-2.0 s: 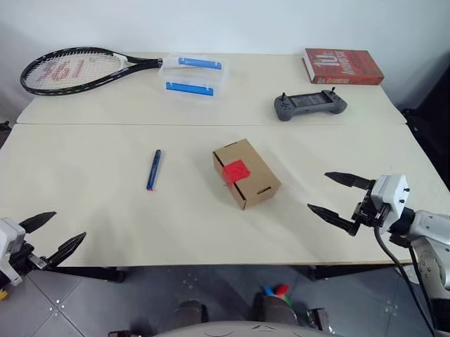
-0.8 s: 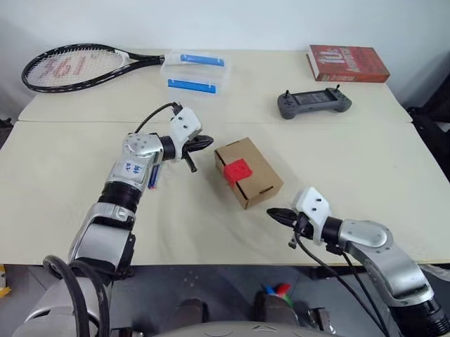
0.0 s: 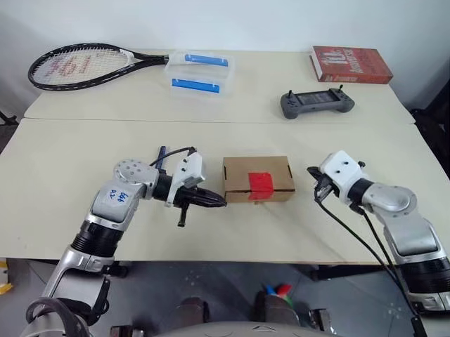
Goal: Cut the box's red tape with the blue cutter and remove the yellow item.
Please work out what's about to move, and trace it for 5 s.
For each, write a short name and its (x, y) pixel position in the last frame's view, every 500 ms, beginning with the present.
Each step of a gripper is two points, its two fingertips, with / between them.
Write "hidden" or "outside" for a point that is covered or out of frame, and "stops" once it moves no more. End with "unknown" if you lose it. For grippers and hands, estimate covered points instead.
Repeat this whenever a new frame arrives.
cardboard box with red tape: (259, 180) (256, 179) (257, 178) (273, 180) (270, 180) (273, 181) (275, 181) stops
left gripper: (226, 202)/(226, 205) (231, 140)/(231, 143) (238, 190)/(238, 193) (254, 204)/(254, 209) (193, 170)/(196, 184) (60, 201)/(84, 219) (47, 212)/(79, 221) (107, 186)/(138, 187) (138, 176)/(166, 174) (147, 176)/(167, 175) (155, 178)/(161, 178)
right gripper: (308, 168)/(307, 170) (279, 210)/(279, 212) (282, 184)/(282, 186) (309, 178)/(308, 183) (323, 171)/(319, 187) (296, 172)/(293, 213) (286, 174)/(284, 218) (284, 173)/(280, 217) (283, 172)/(277, 215) (283, 167)/(275, 210) (283, 164)/(274, 206)

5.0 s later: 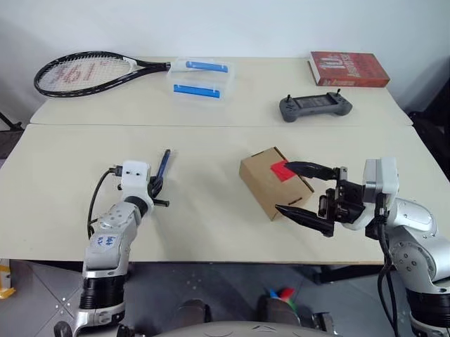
blue cutter: (161, 169) (193, 205) (225, 242) (234, 241) (239, 242) (244, 243) (241, 235) (238, 228) (228, 216) (230, 214) (232, 215)
left gripper: (155, 178)/(161, 178) (186, 207)/(188, 211) (216, 236)/(214, 243) (222, 237)/(221, 244) (226, 237)/(225, 245) (229, 238)/(229, 245) (228, 231)/(227, 238) (227, 224)/(226, 230) (219, 212)/(218, 219) (219, 207)/(219, 215) (221, 208)/(221, 216)
right gripper: (283, 164)/(274, 206) (274, 198)/(270, 241) (265, 232)/(265, 277) (266, 240)/(265, 269) (261, 241)/(261, 256) (261, 239)/(261, 244) (266, 235)/(265, 242) (272, 230)/(268, 240) (283, 225)/(276, 238) (254, 214)/(252, 220) (241, 214)/(240, 219)

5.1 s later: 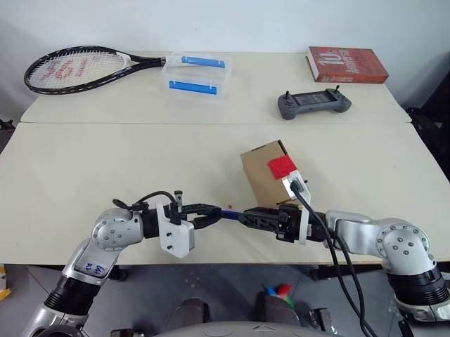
cardboard box with red tape: (272, 176) (277, 179) (277, 179) (278, 179) (281, 180) stops
blue cutter: (232, 215) (233, 214) (233, 214) (240, 213) (314, 209) (375, 187) (351, 166) (326, 145) (323, 148) (319, 148) (319, 157)
left gripper: (222, 209)/(221, 216) (224, 208)/(224, 216) (225, 207)/(226, 217) (213, 204)/(215, 222) (176, 206)/(180, 217) (201, 200)/(201, 202) (242, 183)/(242, 186) (283, 166)/(283, 169) stops
right gripper: (239, 214)/(238, 219) (236, 214)/(235, 218) (236, 212)/(235, 216) (249, 212)/(249, 217) (337, 211)/(336, 216) (397, 192)/(396, 197) (365, 168)/(364, 173) (333, 143)/(333, 148) (328, 146)/(328, 151) (324, 145)/(324, 150) (324, 156)/(324, 161)

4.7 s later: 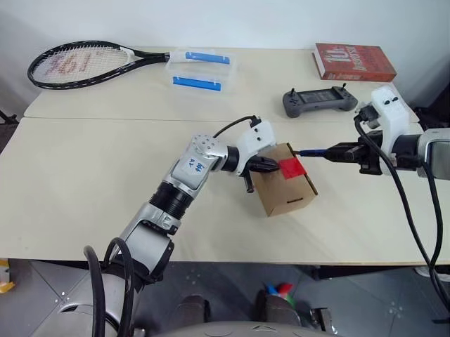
cardboard box with red tape: (281, 180) (281, 180) (281, 180) (283, 180) (285, 180) (285, 181) (285, 181) (281, 179) (277, 178) (272, 179) (252, 188)
blue cutter: (319, 153) (320, 159) (320, 166) (322, 169) (323, 171) (340, 187) (384, 154) (387, 167) (380, 190) hidden (376, 189)
left gripper: (280, 165)/(280, 168) (281, 165)/(281, 168) (282, 166)/(282, 168) (285, 167)/(285, 170) (287, 169)/(287, 172) (289, 170)/(289, 173) (282, 173)/(282, 176) (242, 180)/(242, 183) (211, 185)/(211, 188) (237, 186)/(237, 189) (229, 195)/(229, 198)
right gripper: (323, 151)/(323, 156) (325, 159)/(324, 164) (326, 167)/(324, 172) (327, 171)/(325, 176) (329, 171)/(327, 177) (349, 187)/(346, 193) (395, 158)/(392, 163) (400, 165)/(389, 174) (378, 178)/(362, 189) (314, 173)/(310, 180) (276, 191)/(275, 195)

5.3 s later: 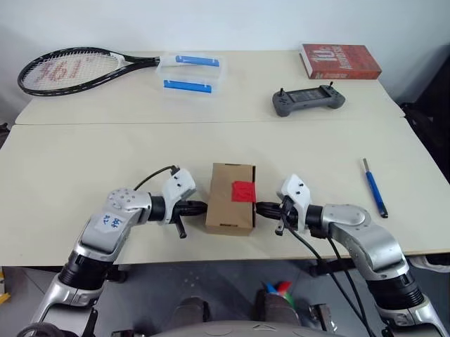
cardboard box with red tape: (231, 199) (235, 213) (239, 218) (237, 218) (238, 218) (238, 218) stops
left gripper: (209, 206)/(209, 209) (210, 220)/(210, 223) (211, 219)/(210, 221) (239, 184)/(239, 187) (235, 193)/(235, 196) (231, 203)/(231, 206) (232, 203)/(232, 206) (231, 203)/(231, 206) (230, 203)/(230, 206) stops
right gripper: (255, 206)/(255, 209) (260, 218)/(260, 222) (271, 215)/(270, 219) (290, 204)/(284, 219) (281, 200)/(271, 214) (272, 196)/(258, 209) (275, 194)/(258, 209) (276, 191)/(261, 208) (282, 194)/(275, 206) (275, 204)/(275, 207) (260, 208)/(259, 211)

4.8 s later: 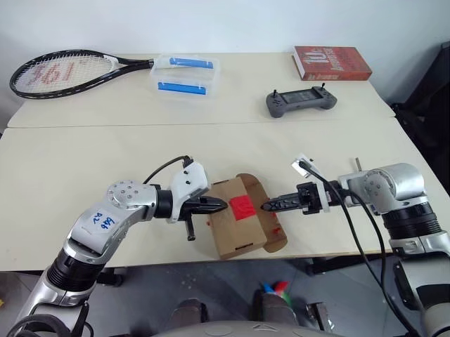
cardboard box with red tape: (242, 217) (242, 217) (242, 217) (260, 213) (284, 205) (288, 206) (297, 200) (310, 192) (318, 196) (315, 201) (309, 201)
blue cutter: (368, 187) (368, 187) (368, 187) (375, 189) (374, 188) (375, 188) (377, 190) stops
left gripper: (228, 204)/(228, 207) (228, 204)/(228, 207) (230, 204)/(230, 207) (227, 208)/(227, 210) (252, 210)/(252, 213) (274, 206)/(274, 208) (278, 207)/(278, 209) (282, 205)/(282, 208) (283, 211)/(283, 214) (270, 208)/(270, 210) (271, 215)/(271, 218)
right gripper: (262, 205)/(261, 208) (257, 213)/(257, 216) (257, 212)/(257, 215) (277, 208)/(277, 211) (301, 199)/(301, 202) (302, 199)/(302, 202) (311, 193)/(311, 196) (321, 182)/(322, 185) (326, 183)/(327, 186) (325, 187)/(325, 190) (319, 187)/(319, 190)

